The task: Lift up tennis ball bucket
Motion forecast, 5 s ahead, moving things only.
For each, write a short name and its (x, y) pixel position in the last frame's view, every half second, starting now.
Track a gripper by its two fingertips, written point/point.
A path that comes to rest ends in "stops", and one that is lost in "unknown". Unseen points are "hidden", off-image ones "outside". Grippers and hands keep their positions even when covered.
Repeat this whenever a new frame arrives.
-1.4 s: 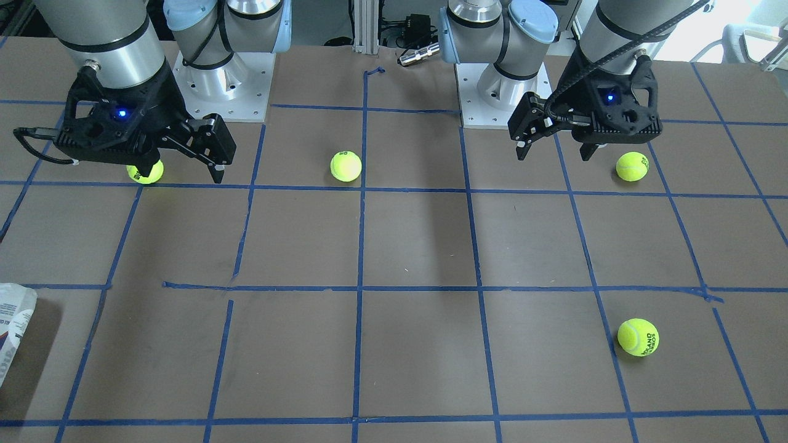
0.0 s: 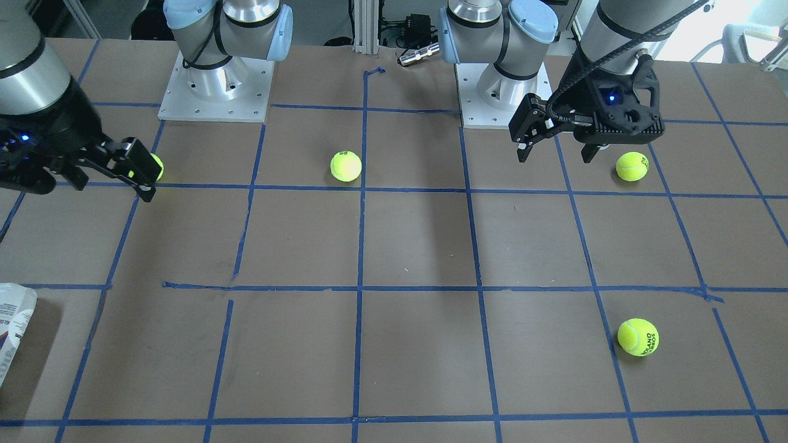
white and blue tennis ball can: (2, 335) (2, 335) (2, 335) (3, 335) (3, 337) (4, 339) (12, 341) (22, 343) (63, 344) (172, 341) (281, 338)
robot's left gripper: (581, 159)/(523, 159) (580, 160)/(522, 159) (580, 160)/(521, 159) (580, 160)/(522, 160) (580, 161)/(522, 161) (580, 161)/(522, 161) (581, 161)/(522, 161) (582, 161)/(523, 161) (589, 164)/(531, 164) (604, 167)/(546, 169) (645, 169)/(589, 175)
robot's right gripper: (149, 197)/(86, 185) (42, 272)/outside outside (1, 350)/outside (17, 350)/outside (24, 345)/outside (25, 345)/outside (22, 344)/outside (89, 335)/(48, 345) (206, 326)/(169, 348) (294, 319)/(268, 349)

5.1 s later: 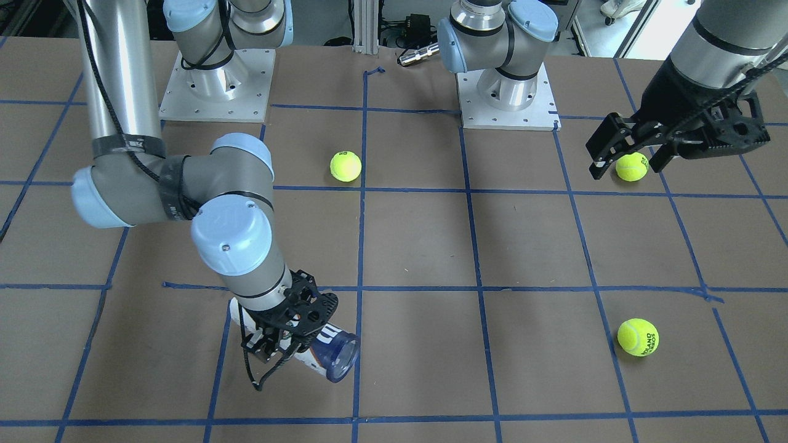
white and blue tennis ball can: (297, 337) (341, 316) (385, 295) (404, 286) stops
robot's left gripper: (649, 169)/(595, 175) (679, 167)/(629, 178) (685, 168)/(637, 180) (684, 169)/(635, 181) (684, 170)/(636, 182) (684, 170)/(636, 182) (664, 183)/(617, 191) (602, 239)/(563, 236) (541, 276)/(511, 267) (502, 297)/(478, 282) (471, 300)/(451, 282)
robot's right gripper: (304, 317)/(280, 348) (366, 292)/(357, 321) (397, 282)/(399, 307) (396, 277)/(398, 303) (393, 271)/(393, 307) (396, 266)/(395, 306) (374, 252)/(363, 295) (308, 267)/(270, 311) (255, 226)/(195, 256) (225, 180)/(161, 193) (213, 174)/(149, 182)

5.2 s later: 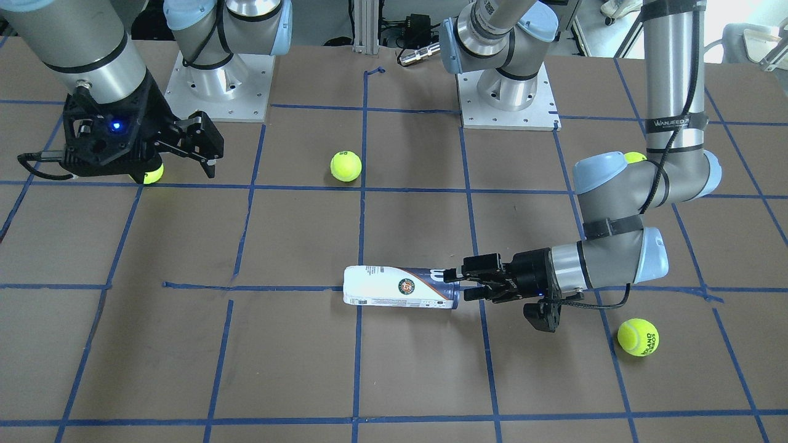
white and blue tennis ball can: (400, 287) (399, 286) (397, 286) (395, 285) (414, 300) (437, 320) (460, 340) (454, 339) stops
robot's left gripper: (462, 295)/(443, 278) (454, 287)/(436, 271) (445, 283)/(428, 267) (434, 278)/(429, 274) (444, 287)/(444, 287) (451, 300)/(451, 300) (462, 315)/(462, 315) (448, 313)/(448, 313) (453, 312)/(432, 311) (476, 300)/(418, 297) (492, 268)/(432, 263)
robot's right gripper: (210, 173)/(145, 178) (194, 170)/(129, 165) (186, 162)/(123, 151) stops

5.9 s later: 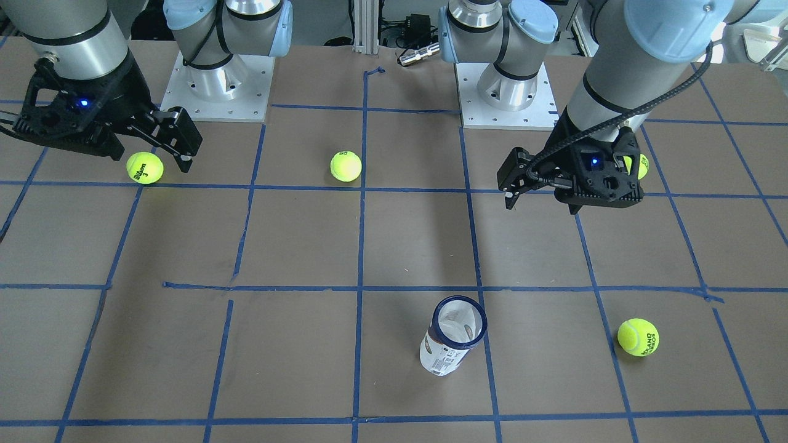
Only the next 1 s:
robot's left gripper: (568, 210)/(510, 206) (574, 187)/(516, 183) (575, 177)/(518, 174)

